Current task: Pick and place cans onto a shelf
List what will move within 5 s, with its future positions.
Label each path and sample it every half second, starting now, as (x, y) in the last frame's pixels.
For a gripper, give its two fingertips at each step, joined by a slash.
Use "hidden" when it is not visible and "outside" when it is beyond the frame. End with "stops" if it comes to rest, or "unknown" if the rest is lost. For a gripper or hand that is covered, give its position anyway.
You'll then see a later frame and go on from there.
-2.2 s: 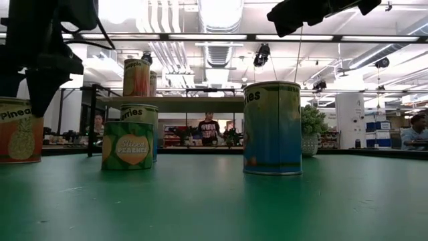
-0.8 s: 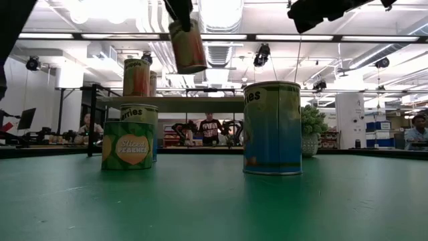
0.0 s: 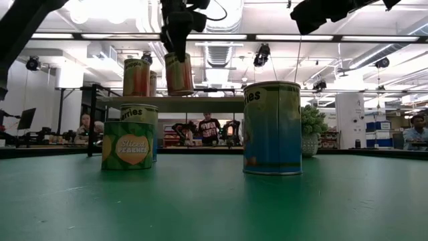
robot's left gripper: (179, 66)/(182, 62) (175, 66)/(179, 62) (174, 68)/(179, 64) (176, 64)/(180, 60) (178, 47)/(176, 43) (160, 73)/(160, 73) (170, 59)/(170, 59) (180, 26)/(180, 26) (167, 31)/(167, 31) (166, 45)/(166, 45) (171, 66)/(171, 66)
robot's right gripper: (293, 13)/(293, 13) (293, 13)/(293, 13) (293, 13)/(293, 13) (293, 13)/(293, 13) (293, 15)/(293, 15) (294, 16)/(294, 16) (294, 16)/(294, 16) (281, 29)/(281, 29) (224, 40)/(224, 40) (197, 69)/(197, 69) (185, 74)/(185, 74)

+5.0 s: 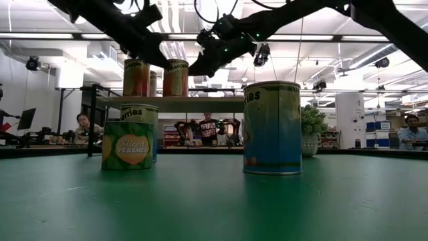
robot's left gripper: (171, 66)/(171, 66) (170, 67)/(170, 67) (165, 62)/(165, 62) (157, 27)/(157, 27) (156, 31)/(156, 31) (168, 60)/(168, 60) (166, 67)/(166, 67) (170, 76)/(170, 76) (168, 53)/(168, 53) (163, 51)/(163, 51) (162, 52)/(162, 52)
robot's right gripper: (185, 74)/(185, 74) (189, 65)/(189, 65) (191, 56)/(191, 56) (176, 55)/(176, 55) (179, 62)/(179, 62) (182, 60)/(182, 60) (183, 76)/(183, 76) (188, 75)/(188, 75) (192, 61)/(192, 61) (177, 60)/(177, 60) (181, 61)/(181, 61)

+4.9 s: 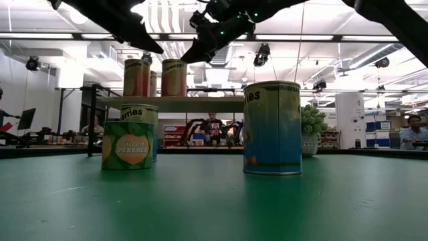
small oranges can: hidden hidden hidden hidden hidden hidden hidden hidden (369, 59) (259, 21) (226, 50)
robot's left gripper: (162, 51)/(162, 51) (162, 52)/(162, 52) (168, 21)/(168, 21) outside outside outside outside outside outside outside outside
robot's right gripper: (180, 63)/(180, 63) (182, 55)/(182, 55) (213, 14)/(213, 14) (321, 4)/(321, 4) outside outside outside outside outside/(397, 15) outside (224, 53)/(232, 60)

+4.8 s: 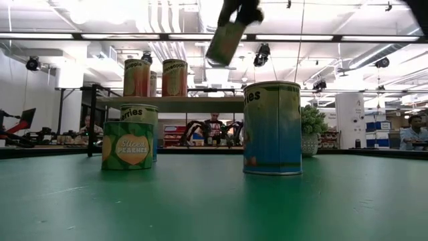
small oranges can: (225, 44) (226, 61) (226, 78) (226, 82) (225, 82) (219, 82) (209, 82) (205, 82) (201, 82) (197, 82) (194, 83)
robot's right gripper: (220, 28)/(229, 38) (224, 69)/(231, 75) (221, 73)/(228, 79) (217, 64)/(226, 71) (240, 61)/(243, 64) (235, 83)/(235, 83) (222, 67)/(222, 67) (218, 79)/(218, 79) (211, 75)/(211, 75) (211, 76)/(211, 76) (205, 84)/(205, 84)

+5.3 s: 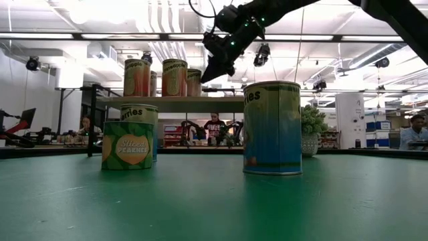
small oranges can: (191, 83) (189, 83) (185, 84) (183, 84) stops
robot's right gripper: (202, 82)/(202, 82) (199, 80)/(199, 80) (196, 80)/(196, 80) (195, 82)/(195, 82) (195, 80)/(195, 80) (208, 48)/(208, 48) (248, 45)/(248, 45) (276, 62)/(276, 63) (286, 57)/(280, 62) (338, 89)/(307, 105) (318, 99)/(288, 115)

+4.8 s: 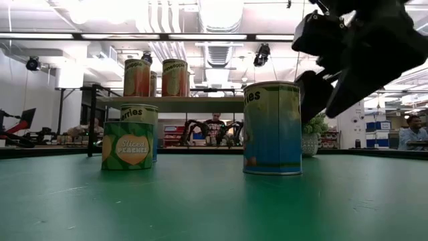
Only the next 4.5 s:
blue and yellow cherries can: (272, 128) (272, 128) (272, 125) (245, 74) (225, 54) (222, 67) (218, 78) (217, 78) stops
robot's right gripper: (334, 109)/(302, 121) (300, 104)/(270, 119) (286, 98)/(264, 110) (254, 49)/(242, 67) (213, 17)/(217, 29) (220, 53)/(230, 61) (210, 71)/(221, 77) (206, 57)/(220, 66) (218, 49)/(223, 52) (229, 69)/(229, 69)

